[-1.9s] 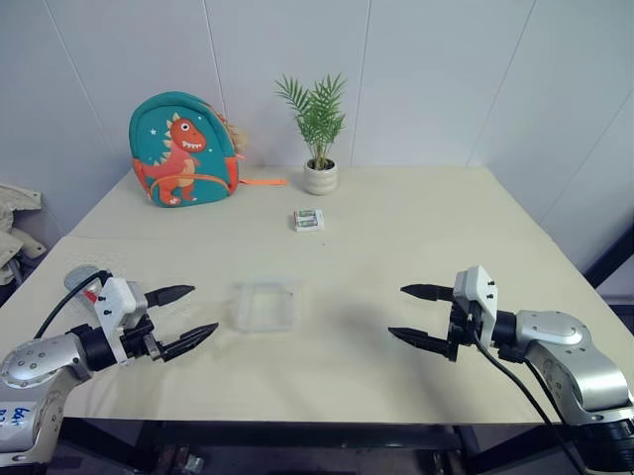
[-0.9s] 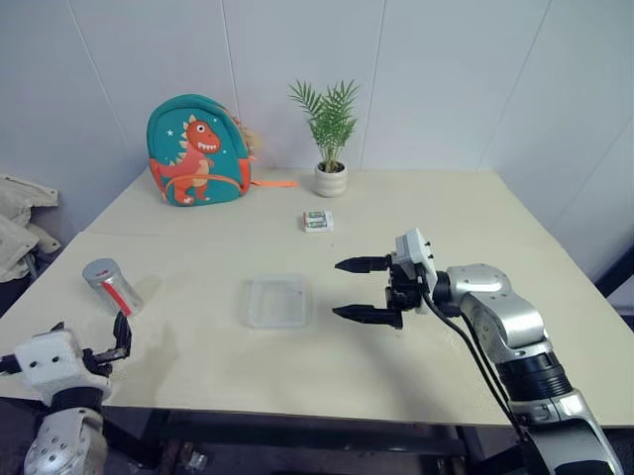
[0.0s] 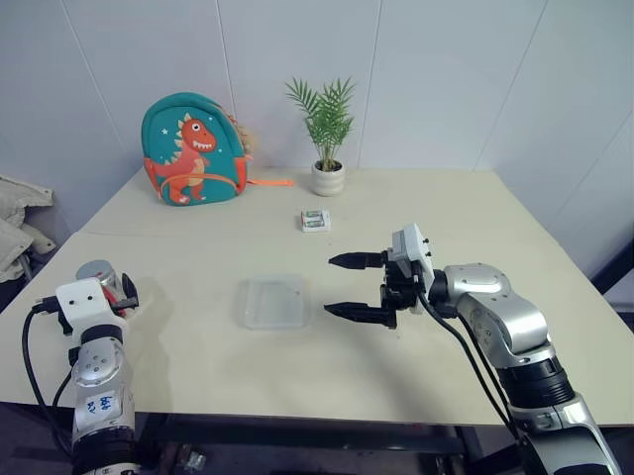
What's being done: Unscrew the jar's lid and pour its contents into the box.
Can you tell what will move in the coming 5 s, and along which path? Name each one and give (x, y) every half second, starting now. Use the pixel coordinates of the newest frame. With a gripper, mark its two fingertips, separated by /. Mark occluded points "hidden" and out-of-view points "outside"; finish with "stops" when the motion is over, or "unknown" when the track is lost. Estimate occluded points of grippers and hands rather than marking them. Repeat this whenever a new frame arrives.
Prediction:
silver jar with red stripe: (111, 292) (111, 291) (156, 273) (238, 288) (262, 289) (286, 291) (286, 292) (298, 308) (301, 316) (285, 311) (295, 304)
round grey jar lid: (95, 273) (97, 272) (140, 252) (230, 262) (257, 263) (284, 263) (284, 264) (296, 280) (303, 286) (285, 282) (294, 274)
left gripper: (74, 280)/(124, 272) (87, 277)/(121, 272) (137, 259)/(169, 257) (230, 266)/(257, 280) (258, 268)/(281, 283) (287, 269)/(305, 287) (287, 270)/(306, 288) (302, 284)/(318, 309) (308, 290)/(323, 319) (291, 287)/(307, 311) (298, 279)/(317, 301)
right gripper: (328, 261)/(323, 307) (331, 261)/(324, 306) (335, 258)/(328, 304) (319, 256)/(305, 298) (305, 248)/(284, 284) (290, 239)/(263, 271) (283, 245)/(264, 270) (285, 263)/(281, 293) (287, 269)/(292, 302) (308, 239)/(310, 284) (290, 241)/(282, 282)

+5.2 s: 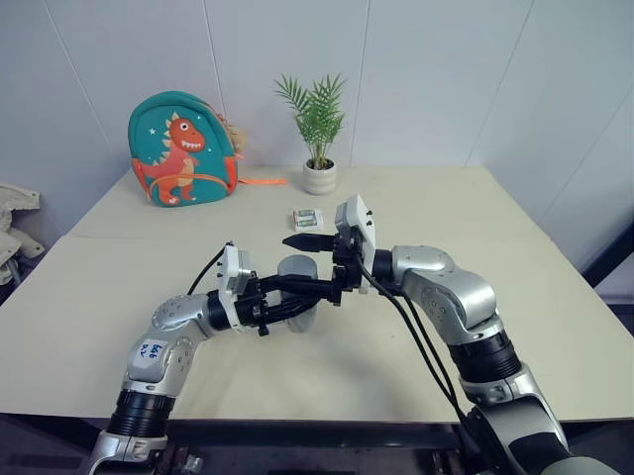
right gripper: (282, 241)/(271, 281) (310, 241)/(301, 280) (336, 242)/(327, 276) (294, 245)/(284, 285) (294, 241)/(284, 280) (326, 242)/(316, 278) (342, 243)/(333, 276) (312, 247)/(306, 285) (299, 245)/(290, 283) (308, 244)/(299, 281) (314, 244)/(308, 281)

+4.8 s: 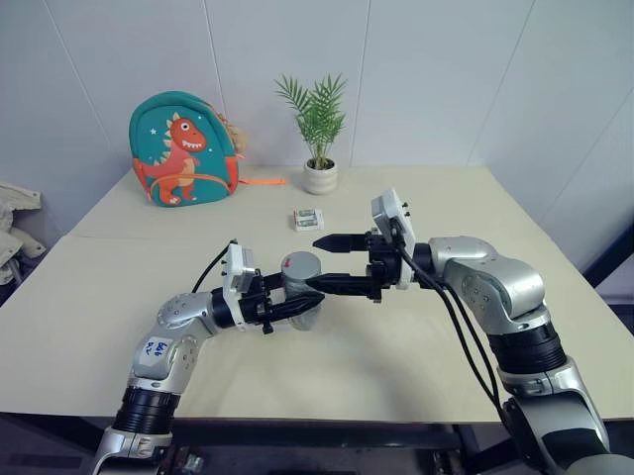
silver jar with red stripe: (302, 297) (302, 297) (303, 297) (303, 297) (302, 293) (296, 286) (285, 275) (265, 262) (222, 264) (222, 257) (233, 249)
round grey jar lid: (301, 266) (301, 266) (302, 266) (302, 268) (301, 215) (365, 250) (380, 286) (380, 311) stops
left gripper: (305, 275)/(325, 295) (305, 275)/(325, 295) (305, 275)/(325, 295) (305, 276)/(326, 297) (305, 275)/(324, 295) (297, 267)/(318, 287) (286, 256)/(307, 275) (265, 245)/(287, 260) (218, 246)/(244, 261) (223, 242)/(244, 256) (240, 238)/(255, 249)
right gripper: (312, 244)/(304, 281) (317, 243)/(315, 282) (299, 247)/(294, 283) (293, 251)/(288, 280) (294, 201)/(288, 221) (364, 238)/(350, 254) (383, 266)/(365, 285) (382, 266)/(364, 292) (376, 260)/(363, 302) (371, 260)/(358, 302) (367, 261)/(352, 300)

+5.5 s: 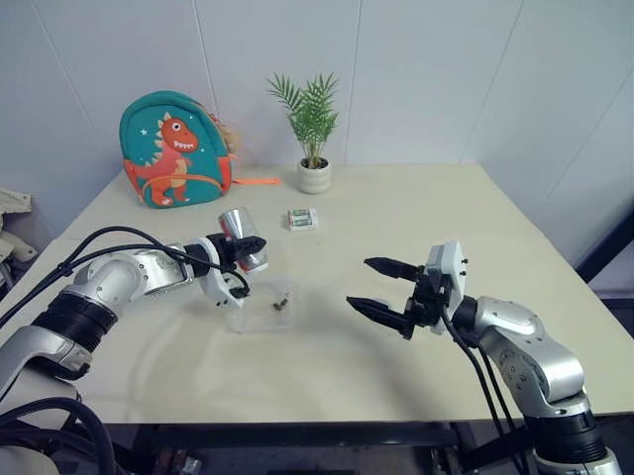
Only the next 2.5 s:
silver jar with red stripe: (244, 240) (206, 229) (149, 252) (139, 271) (135, 280) (133, 280)
left gripper: (258, 233)/(266, 241) (211, 230)/(218, 216) (132, 241)/(164, 241) (125, 261)/(161, 261) (109, 283)/(155, 289) (171, 278)/(201, 309)
right gripper: (364, 261)/(346, 298) (360, 258)/(343, 296) (347, 253)/(332, 294) (338, 249)/(324, 292) (336, 256)/(325, 300) (361, 269)/(351, 313)

